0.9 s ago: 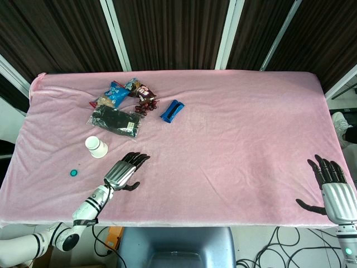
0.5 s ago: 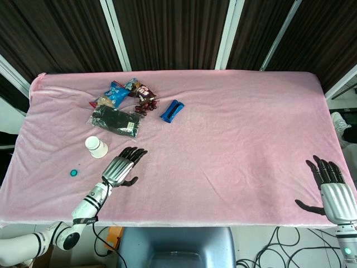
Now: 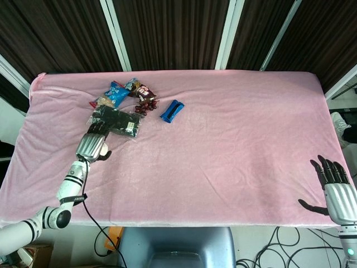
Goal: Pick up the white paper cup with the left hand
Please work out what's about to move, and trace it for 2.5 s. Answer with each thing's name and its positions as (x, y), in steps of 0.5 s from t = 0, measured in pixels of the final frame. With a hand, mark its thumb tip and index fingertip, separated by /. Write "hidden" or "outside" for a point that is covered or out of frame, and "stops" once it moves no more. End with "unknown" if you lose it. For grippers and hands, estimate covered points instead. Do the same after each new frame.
white paper cup: (96, 147) (97, 147) (100, 147) (84, 162) (74, 169) (72, 170)
left robot hand: (111, 151)/(110, 125) (99, 155)/(102, 128) (102, 152)/(103, 139) (85, 167)/(88, 154) (75, 173)/(76, 160) (73, 176)/(74, 151)
right robot hand: (298, 200)/(311, 160) (297, 201)/(310, 161) (298, 202)/(311, 161) (294, 205)/(305, 164) stops

